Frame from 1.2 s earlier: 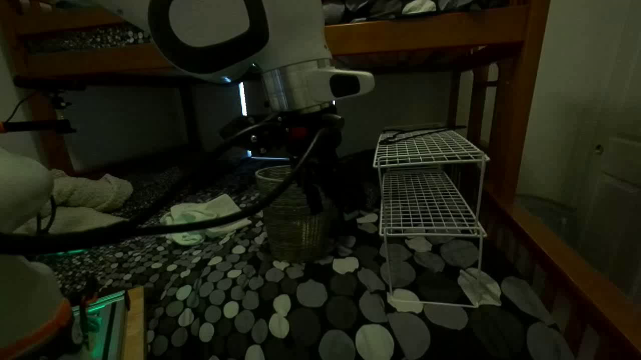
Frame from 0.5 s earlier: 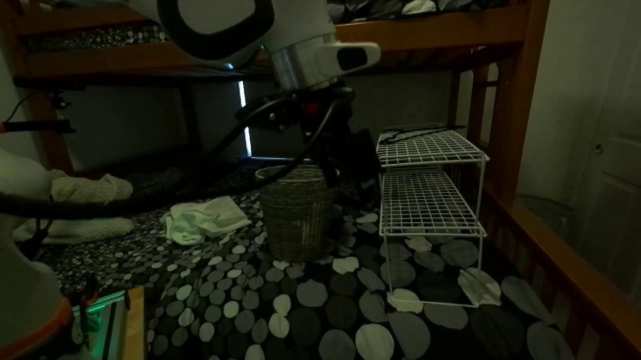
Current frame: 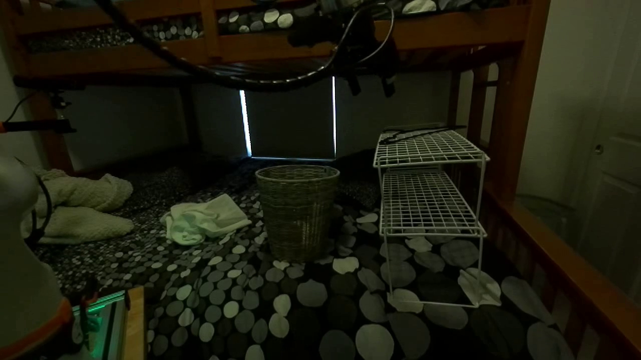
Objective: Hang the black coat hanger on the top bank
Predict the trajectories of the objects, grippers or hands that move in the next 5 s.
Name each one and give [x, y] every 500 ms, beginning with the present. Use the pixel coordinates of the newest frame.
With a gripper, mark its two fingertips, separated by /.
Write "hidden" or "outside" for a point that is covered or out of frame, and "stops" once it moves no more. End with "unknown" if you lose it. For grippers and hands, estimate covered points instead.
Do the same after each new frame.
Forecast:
black coat hanger: [419, 134] [419, 134] [419, 134] [419, 134] [419, 134] [419, 134] [419, 134] [419, 134] [423, 127] [425, 116] [427, 108]
gripper: [391, 96]/[359, 95] [403, 95]/[377, 90] [408, 102]/[387, 97] [403, 122]/[383, 119] [409, 124]/[389, 120] [413, 142]/[397, 138] [410, 140]/[400, 139] [407, 140]/[400, 140] [402, 140]/[400, 140] [412, 114]/[410, 114] [391, 125]/[390, 124]

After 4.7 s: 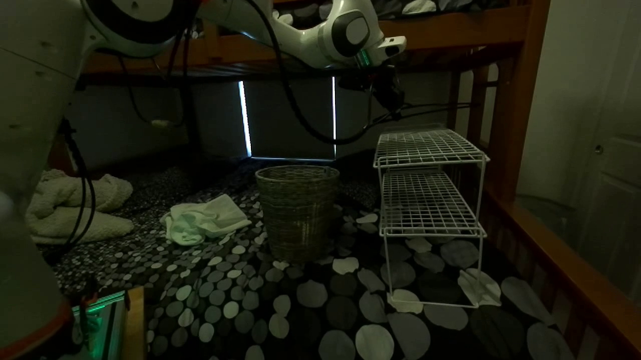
black coat hanger: [425, 110] [428, 106] [451, 76] [427, 18] [421, 4] hidden hidden hidden hidden [391, 3] [389, 4]
gripper: [400, 119]/[398, 118] [390, 117]/[389, 117] [393, 98]/[392, 98] [384, 55]/[383, 54] [391, 31]/[390, 31] outside outside outside outside [393, 0]/[392, 0] [404, 7]/[403, 7]

